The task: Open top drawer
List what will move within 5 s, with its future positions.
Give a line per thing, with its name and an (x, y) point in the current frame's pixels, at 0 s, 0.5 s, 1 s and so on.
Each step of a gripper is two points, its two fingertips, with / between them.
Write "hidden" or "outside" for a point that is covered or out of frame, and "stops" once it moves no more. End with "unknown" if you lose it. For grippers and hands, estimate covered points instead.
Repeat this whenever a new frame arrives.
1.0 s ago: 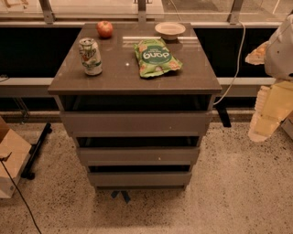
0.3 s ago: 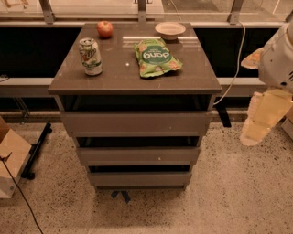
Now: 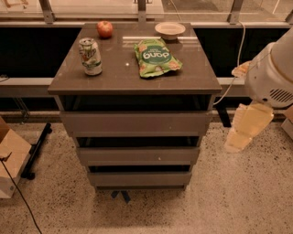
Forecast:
robot gripper: (233, 73)/(230, 149) (218, 81)/(211, 151) (211, 88)/(198, 155) (203, 96)/(185, 158) (200, 100)/(181, 158) (195, 103)/(174, 157) (188, 104)/(167, 154) (182, 104)/(162, 150) (178, 104)/(158, 145) (175, 109)/(159, 141) (172, 115)/(162, 134)

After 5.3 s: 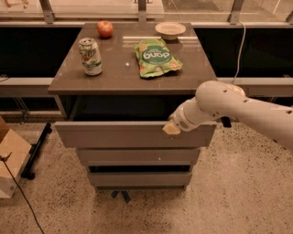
gray drawer: (136, 115) (136, 119) (136, 125) (136, 129) (136, 128) (136, 128) (136, 128) (136, 128) (136, 131) (135, 135) (135, 139)
robot gripper: (169, 119)/(164, 129) (169, 126)/(165, 136) (171, 134)/(167, 144) (173, 140)/(169, 150) (174, 138)/(168, 149) (179, 130)/(165, 164) (182, 128)/(165, 174) (183, 134)/(168, 180) (180, 146)/(171, 173) (180, 154)/(173, 167) (180, 155)/(173, 175)

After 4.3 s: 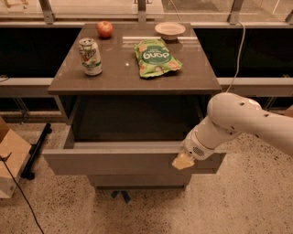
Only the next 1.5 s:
gray drawer: (135, 133) (135, 138) (135, 142) (135, 144)
robot gripper: (179, 153)/(174, 165) (180, 154)/(173, 173) (184, 155)/(173, 186) (189, 154)/(174, 197)

